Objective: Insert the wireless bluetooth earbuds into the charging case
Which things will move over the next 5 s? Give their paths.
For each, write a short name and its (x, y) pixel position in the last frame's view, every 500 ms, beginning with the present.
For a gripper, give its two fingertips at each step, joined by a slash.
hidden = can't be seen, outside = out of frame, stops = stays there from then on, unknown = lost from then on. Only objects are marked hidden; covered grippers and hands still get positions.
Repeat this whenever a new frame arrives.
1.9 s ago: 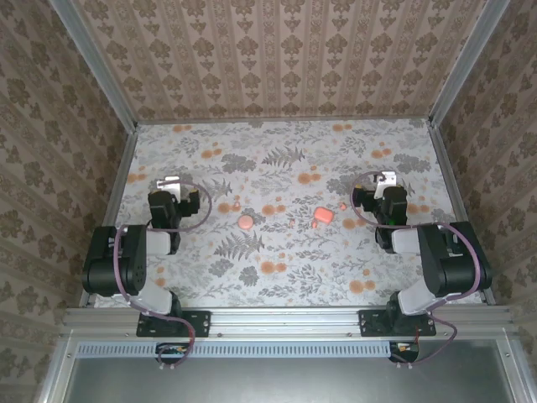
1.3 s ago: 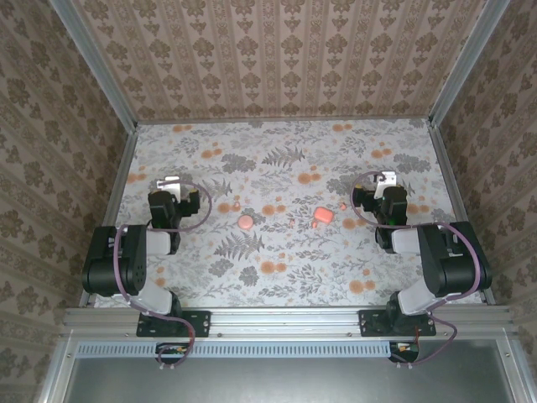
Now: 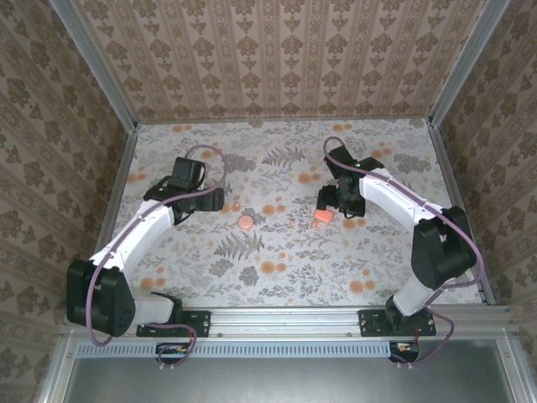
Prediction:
robot's left gripper: (192, 197)/(217, 198) (196, 204)/(221, 206) (197, 205)/(221, 206) (200, 207)/(224, 209) (209, 201)/(231, 202) (226, 199)/(244, 204) (257, 206)/(270, 217) (279, 208)/(290, 221) (281, 204)/(292, 217) (287, 202)/(298, 214) (291, 205)/(296, 211)
robot's right gripper: (325, 208)/(350, 212) (317, 211)/(341, 216) (313, 213)/(335, 218) (317, 214)/(333, 218) (318, 215)/(333, 219) (318, 208)/(332, 214) (304, 205)/(316, 210) (289, 203)/(298, 207) stops

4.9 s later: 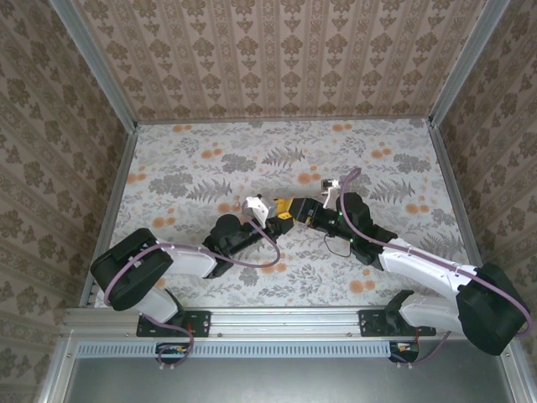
pink rounded rectangular charging case: hidden (286, 199) (284, 205) (285, 209) (287, 209) (286, 209) (286, 219) (285, 228) (284, 235) stops
robot's left gripper: (291, 204)/(296, 211) (286, 199)/(289, 204) (279, 200)/(282, 204) (285, 209)/(285, 215) (285, 208)/(286, 213) (286, 207)/(286, 214) (280, 206)/(284, 224) (278, 225)/(281, 245) (281, 231)/(282, 246) (281, 233)/(282, 240) (284, 231)/(284, 238)
robot's right gripper: (287, 204)/(296, 208) (287, 203)/(302, 206) (299, 205)/(312, 194) (298, 217)/(300, 199) (293, 219)/(292, 205) (291, 215)/(291, 211) (299, 222)/(299, 217) (298, 235)/(297, 230) (290, 238)/(290, 233) (289, 240)/(288, 230) (294, 239)/(294, 225)

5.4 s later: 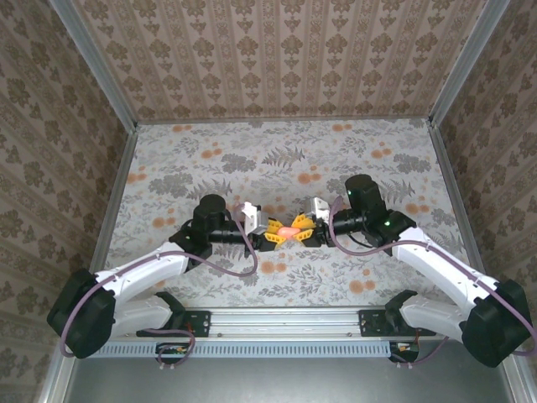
pink rounded rectangular charging case: (288, 232) (289, 232) (289, 235) (288, 232) (284, 227) (279, 223) (273, 215) (265, 207) (263, 207) stops
robot's left gripper: (285, 232)/(285, 239) (286, 228)/(286, 241) (286, 230)/(286, 243) (286, 234)/(286, 240) (286, 233)/(286, 239) (278, 228)/(280, 233) (268, 219)/(271, 223) (263, 213)/(266, 217) (260, 213)/(263, 217) stops
robot's right gripper: (293, 237)/(292, 228) (293, 237)/(292, 231) (292, 239)/(291, 233) (291, 239)/(291, 225) (298, 223)/(299, 209) (300, 205)/(307, 193) (308, 210)/(321, 208) (301, 213)/(316, 212) (299, 217)/(314, 216) (296, 223)/(310, 222) (293, 229)/(305, 227)

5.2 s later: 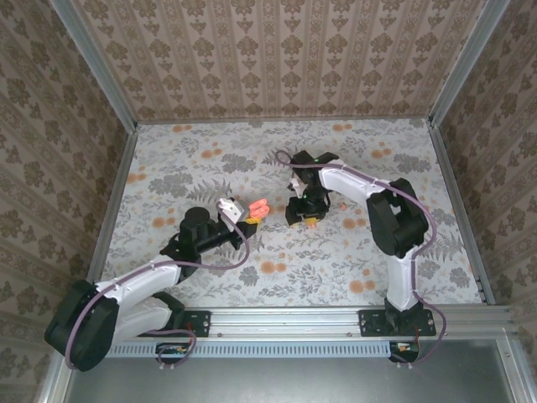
pink rounded rectangular charging case: (258, 209) (256, 208) (253, 207) (251, 206) (249, 206) (249, 205) (248, 205) (248, 205) (248, 206) (250, 207) (264, 211)
robot's left gripper: (256, 214)/(259, 218) (255, 213)/(258, 217) (251, 213)/(254, 217) (248, 212)/(251, 216) (247, 212)/(251, 215) (247, 211)/(250, 215) (246, 212)/(250, 215) (246, 212)/(249, 216) (245, 212)/(249, 216) (248, 214)/(252, 217) (262, 217)/(265, 220)
robot's right gripper: (293, 225)/(307, 223) (306, 225)/(321, 230) (304, 225)/(316, 231) (304, 221)/(314, 226) (300, 211)/(311, 215) (301, 211)/(313, 213) (302, 215)/(311, 216) (302, 218)/(310, 219) (303, 220)/(309, 221) (305, 219)/(310, 219) (297, 199)/(302, 199)

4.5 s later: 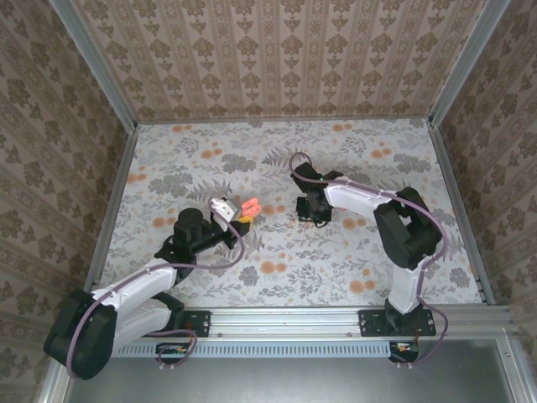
pink rounded rectangular charging case: (250, 207) (264, 211) (275, 203) (281, 198) stops
first pink earbud: (307, 224) hidden hidden (286, 192) (280, 193) (277, 193) (277, 194) (277, 195) hidden hidden (278, 201)
robot's left gripper: (248, 214)/(251, 217) (262, 217)/(265, 220) (277, 208)/(279, 211) (283, 205)/(284, 209) stops
robot's right gripper: (305, 219)/(310, 220) (297, 200)/(302, 199) (292, 189)/(296, 186) (286, 192)/(289, 189) (280, 190)/(283, 187) (276, 192)/(279, 189) (275, 194)/(278, 190) (275, 198)/(279, 192) (276, 198)/(282, 190) (278, 198)/(285, 187) (287, 196)/(297, 190)

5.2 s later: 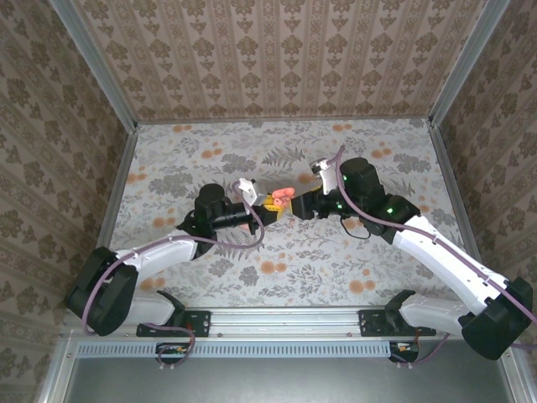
pink rounded rectangular charging case: (283, 197) (283, 200) (284, 200) (284, 202) (284, 204) (284, 206) (282, 209) (281, 208) (278, 208) (274, 207) (274, 207)
first pink earbud: (278, 201) (278, 204) (278, 205) (278, 206) (279, 208) (279, 209) (278, 212) (276, 211) (274, 210) stops
robot's left gripper: (282, 204)/(284, 208) (282, 206)/(284, 211) (283, 207)/(284, 211) (283, 208)/(285, 212) (283, 208)/(285, 212) (282, 212)/(283, 216) (280, 214)/(281, 218) (278, 213)/(280, 218) (274, 213)/(276, 217) stops
robot's right gripper: (290, 202)/(303, 196) (289, 202)/(307, 196) (283, 208)/(301, 202) (283, 207)/(301, 201) (285, 204)/(304, 198) (297, 198)/(315, 195) (312, 202)/(330, 203) (327, 200)/(346, 204) (328, 195)/(344, 199) (327, 196)/(342, 199) (325, 201)/(339, 203)

